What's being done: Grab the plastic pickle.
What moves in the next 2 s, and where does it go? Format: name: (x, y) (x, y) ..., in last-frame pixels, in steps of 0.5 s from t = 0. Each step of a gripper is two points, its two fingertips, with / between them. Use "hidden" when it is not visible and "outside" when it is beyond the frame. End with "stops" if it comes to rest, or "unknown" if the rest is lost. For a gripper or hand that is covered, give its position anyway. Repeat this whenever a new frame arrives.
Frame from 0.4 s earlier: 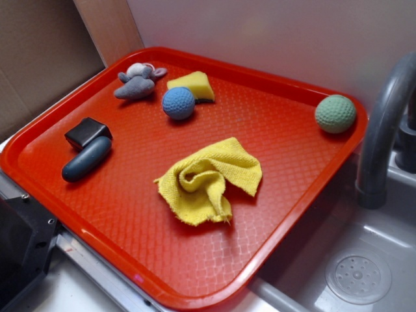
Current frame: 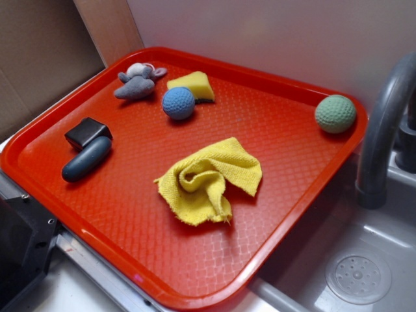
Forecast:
robot's right gripper: outside (6, 93)/(34, 116) (64, 135)/(87, 156) (69, 140)/(91, 160) (73, 146)/(94, 165)

